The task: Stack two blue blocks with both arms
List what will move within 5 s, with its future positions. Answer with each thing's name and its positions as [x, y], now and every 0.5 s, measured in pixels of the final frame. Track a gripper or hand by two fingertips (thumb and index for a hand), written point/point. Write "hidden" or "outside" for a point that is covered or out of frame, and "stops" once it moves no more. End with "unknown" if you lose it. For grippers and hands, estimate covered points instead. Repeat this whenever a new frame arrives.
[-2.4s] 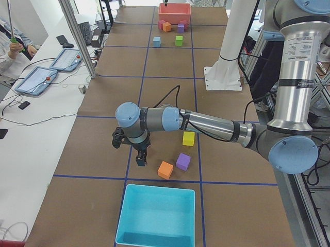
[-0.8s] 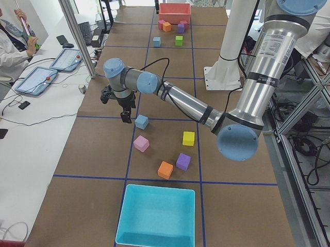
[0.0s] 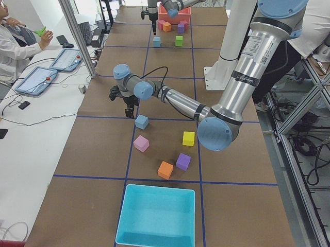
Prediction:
light blue block: [141, 122] [141, 122] [141, 122] [141, 122] [141, 122] [141, 122] [142, 122] [142, 121] [142, 117] [142, 113] [142, 108]
light blue block: [157, 42] [157, 42] [157, 42] [157, 42] [157, 42] [157, 42] [156, 43] [157, 45] [157, 47] stops
hand on the left: [19, 24]/[25, 26] [20, 24]/[26, 26] [21, 24]/[27, 27] [21, 24]/[27, 27] [21, 24]/[27, 27] [21, 24]/[27, 27] [20, 23]/[25, 26] [18, 23]/[23, 25] [16, 21]/[19, 21] [14, 20]/[16, 18] [14, 20]/[16, 18]
robot's left gripper: [132, 118]/[137, 106] [133, 120]/[138, 109] [133, 124]/[138, 113] [134, 124]/[139, 113] [135, 124]/[140, 114] [137, 125]/[142, 115] [139, 126]/[144, 115] [140, 125]/[145, 116] [141, 121]/[144, 115] [141, 116]/[143, 110] [140, 110]/[142, 103]
robot's right gripper: [154, 34]/[154, 29] [153, 39]/[153, 34] [153, 40]/[154, 35] [155, 42]/[155, 36] [156, 44]/[156, 38] [156, 44]/[156, 39] [155, 44]/[155, 40] [152, 46]/[152, 41] [150, 50]/[150, 46] stops

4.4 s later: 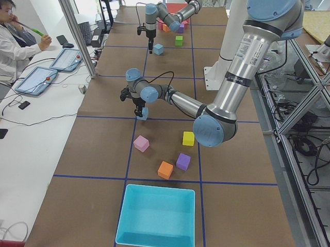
light blue block: [142, 114] [142, 109] [142, 106] stops
robot's left gripper: [141, 117]/[143, 110] [140, 110]/[142, 104] stops
robot's right gripper: [150, 53]/[151, 49] [151, 52]/[151, 48] [153, 47]/[151, 42] [155, 47]/[151, 42] [158, 50]/[153, 45] [157, 49]/[152, 44] [157, 49]/[152, 44] [159, 50]/[153, 45] [160, 51]/[155, 46] stops

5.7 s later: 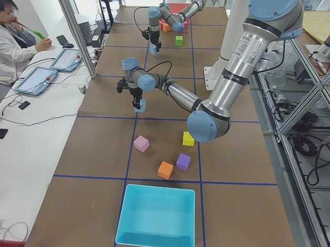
light blue block: [140, 106] [139, 106] [139, 105] [139, 105] [139, 105] [139, 105] [139, 104] [138, 96] [138, 89] [141, 81] [145, 73]
light blue block: [154, 49] [152, 53] [152, 58] [153, 64] [155, 70] [156, 74] stops
robot's left gripper: [139, 109]/[140, 103] [138, 109]/[140, 102] [138, 109]/[140, 102] [138, 109]/[140, 103] [138, 109]/[140, 103] [138, 109]/[140, 103] [138, 109]/[140, 103] [138, 108]/[139, 102] [136, 95]/[137, 89] [142, 78]/[142, 73] [146, 71]/[146, 66]
robot's right gripper: [157, 51]/[154, 48] [154, 54]/[152, 51] [154, 62]/[154, 58] [154, 68]/[155, 64] [157, 73]/[157, 69] [158, 75]/[158, 71] [158, 76]/[158, 70] [157, 74]/[157, 68] [149, 57]/[150, 52] [145, 48]/[145, 43] [144, 47]/[144, 42]

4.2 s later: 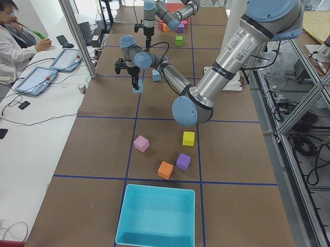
light blue block: [138, 86] [142, 78] [147, 70] [150, 68] [153, 68] [154, 68] stops
hand on the left: [14, 20]/[16, 18] [14, 20]/[16, 18] [14, 20]/[16, 18] [14, 20]/[16, 18] [14, 20]/[16, 18] [14, 20]/[16, 18] [14, 20]/[16, 18] [14, 20]/[16, 18] [14, 19]/[14, 16] [14, 18]/[11, 14] [14, 16]/[10, 12]
hand on the right: [44, 39]/[50, 39] [44, 39]/[50, 39] [44, 39]/[50, 39] [44, 39]/[50, 39] [44, 39]/[50, 39] [44, 39]/[50, 39] [44, 39]/[50, 39] [44, 39]/[50, 39] [43, 40]/[50, 40] [43, 40]/[49, 40] [36, 41]/[43, 41]
robot's left gripper: [137, 90]/[138, 84] [143, 74]/[144, 69] [147, 71]/[147, 66] [150, 71]/[150, 67] [152, 71]/[152, 66] [154, 71]/[154, 66] [154, 71]/[154, 65] [154, 70]/[155, 62] [149, 68]/[150, 60] [137, 74]/[139, 64] [120, 90]/[128, 80]
robot's right gripper: [147, 53]/[148, 48] [144, 47]/[145, 42] [144, 47]/[144, 42] [143, 46]/[144, 41] [143, 46]/[144, 41] [143, 46]/[144, 41] [143, 46]/[144, 41] [143, 46]/[144, 41] [143, 42]/[143, 37] [144, 30]/[144, 25] [152, 17]/[153, 13]

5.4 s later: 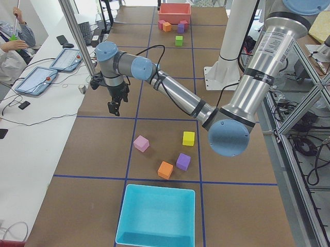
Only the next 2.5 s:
hand on the right: [19, 41]/[26, 43] [22, 44]/[30, 46] [25, 48]/[33, 48] [28, 50]/[35, 51] stops
robot's left gripper: [118, 114]/[126, 102] [126, 141]/[133, 126] [134, 151]/[140, 135] [137, 155]/[142, 138] [145, 171]/[151, 154] [147, 173]/[152, 156]
robot's right gripper: [158, 10]/[158, 6] [160, 4]/outside stops

